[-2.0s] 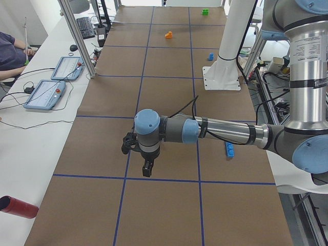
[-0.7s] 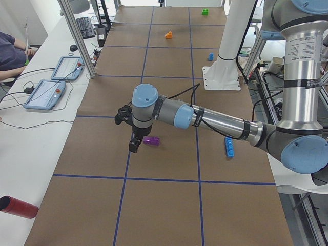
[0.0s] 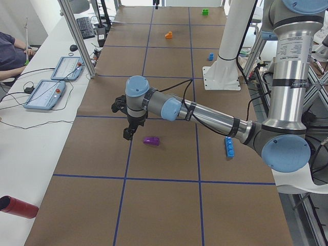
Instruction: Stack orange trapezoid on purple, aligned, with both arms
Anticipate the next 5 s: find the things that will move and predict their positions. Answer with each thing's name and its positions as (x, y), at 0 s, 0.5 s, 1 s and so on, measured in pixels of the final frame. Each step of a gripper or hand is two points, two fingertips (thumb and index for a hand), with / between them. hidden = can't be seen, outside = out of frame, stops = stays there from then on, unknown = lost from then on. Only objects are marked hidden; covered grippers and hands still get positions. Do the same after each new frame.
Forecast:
purple trapezoid block: (152, 141) (152, 141) (152, 141) (152, 141) (152, 141) (152, 138) (153, 117) (160, 91) (161, 85) (163, 80) (164, 76)
robot's left gripper: (131, 139)/(142, 126) (140, 138)/(147, 125) (145, 140)/(150, 127) (148, 143)/(152, 131) (150, 144)/(153, 135) (152, 141)/(154, 137) (153, 121)/(155, 117) (160, 93)/(161, 89) (162, 79)/(162, 76) (163, 77)/(164, 74) (165, 77)/(165, 74)

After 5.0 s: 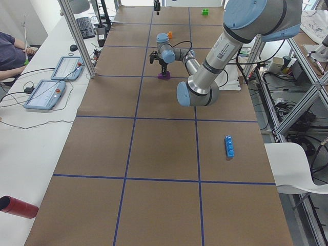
orange trapezoid block: (169, 35) (169, 35) (169, 35) (169, 35) (169, 35) (169, 35) (168, 36) (166, 37) (165, 39) (165, 48) (166, 58)
robot's left gripper: (165, 77)/(165, 74) (166, 78)/(166, 74) (165, 75)/(166, 67) (160, 86)/(163, 76) (155, 107)/(161, 96) (154, 110)/(161, 99) (154, 110)/(161, 99) (156, 113)/(162, 101) (156, 128)/(162, 115) (155, 141)/(163, 128) (156, 143)/(163, 129)
robot's right gripper: (158, 15)/(155, 11) (158, 15)/(155, 11) (159, 17)/(157, 13) (163, 24)/(162, 19) (167, 31)/(167, 26) (169, 35)/(168, 31) (169, 37)/(169, 34) (169, 36)/(169, 34) (165, 39)/(165, 37) (167, 51)/(167, 49) (166, 64)/(167, 61)

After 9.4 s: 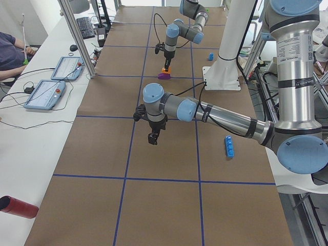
thin rod with green handle: (25, 42) (25, 42) (26, 43) (26, 43) (26, 43) (27, 43) (25, 43) (23, 42) (20, 42) (15, 36) (9, 32)
hand on the left: (26, 65)/(28, 66) (26, 65)/(28, 66) (27, 65)/(28, 66) (27, 65)/(28, 66) (27, 65)/(28, 66) (27, 65)/(28, 66) (26, 64)/(28, 65) (24, 62)/(28, 63) (23, 61)/(27, 62) (19, 56)/(24, 58) (14, 52)/(21, 54)
hand on the right: (32, 52)/(36, 53) (32, 52)/(36, 53) (33, 52)/(36, 54) (33, 52)/(36, 54) (33, 52)/(36, 54) (33, 52)/(36, 54) (31, 51)/(33, 53) (28, 49)/(29, 52) (24, 47)/(24, 50) (17, 41)/(15, 43) (11, 35)/(7, 36)
robot's left gripper: (156, 143)/(163, 130) (156, 143)/(163, 130) (156, 144)/(163, 130) (156, 144)/(163, 130) (157, 150)/(164, 136) (156, 166)/(162, 150) (158, 172)/(163, 155) (158, 173)/(163, 155) (160, 176)/(164, 158) (157, 176)/(161, 157) (154, 174)/(159, 156)
robot's right gripper: (166, 71)/(167, 68) (167, 72)/(168, 70) (168, 73)/(168, 70) (167, 74)/(169, 68) (164, 71)/(167, 64) (157, 57)/(158, 51) (154, 33)/(153, 28) (157, 11)/(155, 6) (166, 2)/outside (170, 1)/outside outside

